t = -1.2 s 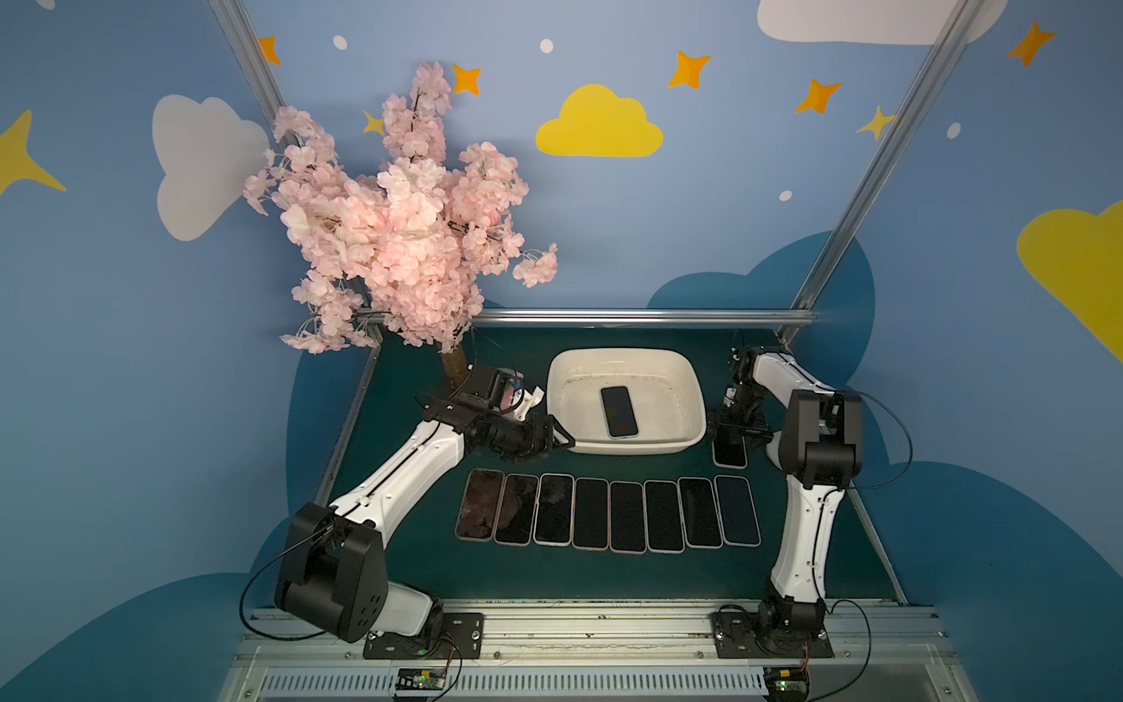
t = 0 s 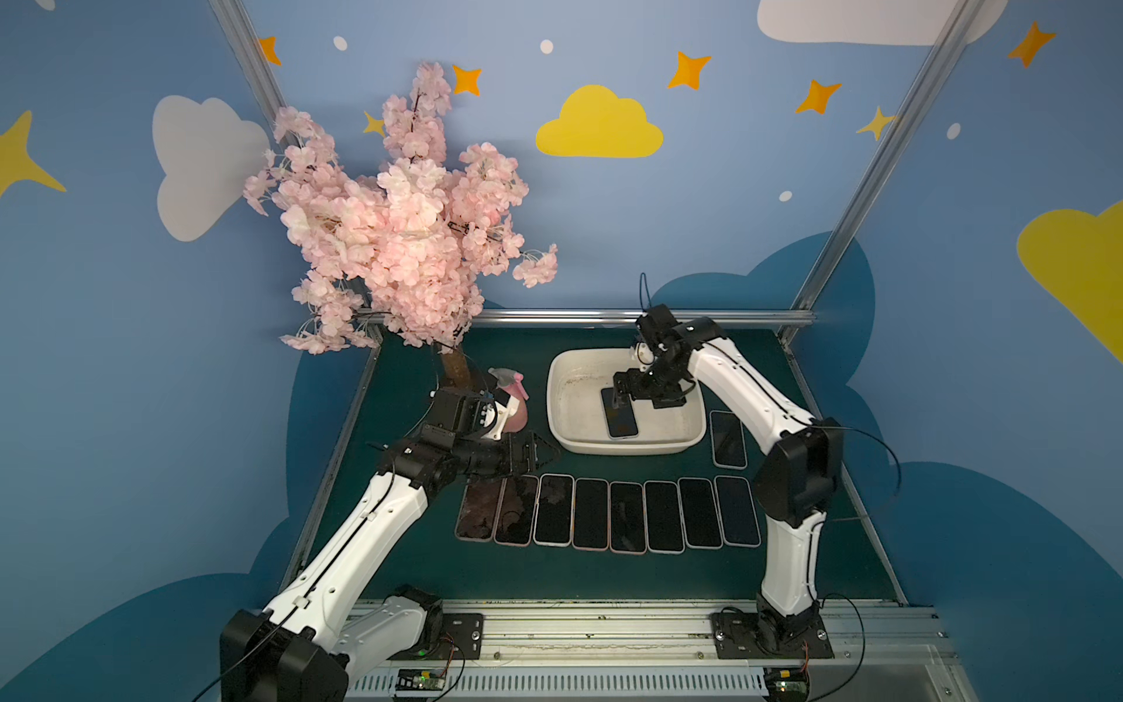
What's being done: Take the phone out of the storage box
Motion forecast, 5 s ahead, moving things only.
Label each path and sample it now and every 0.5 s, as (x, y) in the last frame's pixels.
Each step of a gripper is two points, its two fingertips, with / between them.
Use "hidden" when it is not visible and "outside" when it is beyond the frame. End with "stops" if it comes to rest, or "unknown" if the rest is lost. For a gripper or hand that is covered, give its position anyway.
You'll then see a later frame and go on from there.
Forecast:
black smartphone: (619, 411) (619, 411) (619, 411) (619, 411) (621, 411) (628, 399) (666, 388) (711, 378) (732, 373) (724, 370) (716, 370)
right gripper: (616, 397)/(660, 398) (598, 411)/(642, 409) (598, 414)/(640, 411) (598, 414)/(639, 411) (602, 414)/(637, 411) (612, 402)/(644, 398) (650, 388)/(682, 388) (695, 374)/(728, 379) (717, 368)/(749, 374) (708, 367)/(740, 370) (701, 369)/(732, 370)

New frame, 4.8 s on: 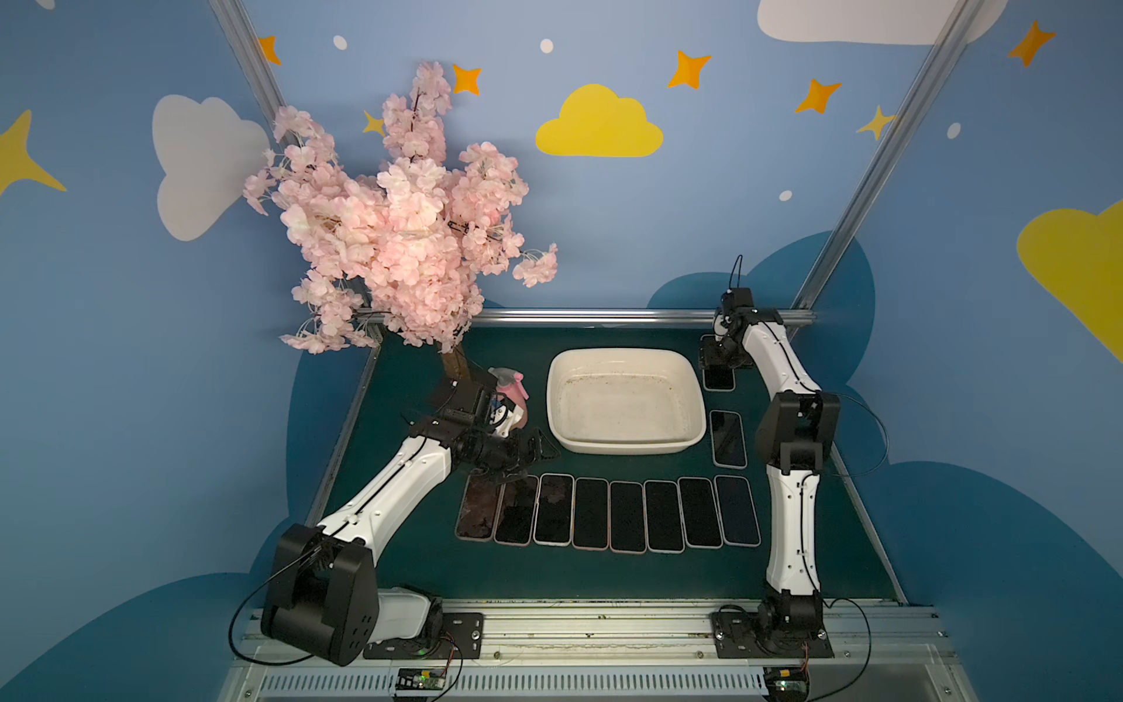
black smartphone: (718, 365) (715, 377) (717, 387) (720, 397) stops
left gripper: (555, 456)/(549, 444) (555, 455)/(549, 442) (558, 455)/(552, 443) (563, 459)/(557, 447) (559, 461)/(554, 449) (552, 441)/(547, 432) (498, 473)/(493, 448) (481, 492)/(478, 465) (476, 494)/(475, 469) (477, 479)/(476, 457) (479, 464)/(478, 445)
right gripper: (702, 363)/(733, 365) (700, 377)/(730, 377) (703, 386)/(732, 386) (705, 395)/(736, 395) (703, 394)/(741, 395) (712, 374)/(741, 379) (725, 403)/(741, 419) (722, 435)/(732, 452) (718, 452)/(726, 470) stops

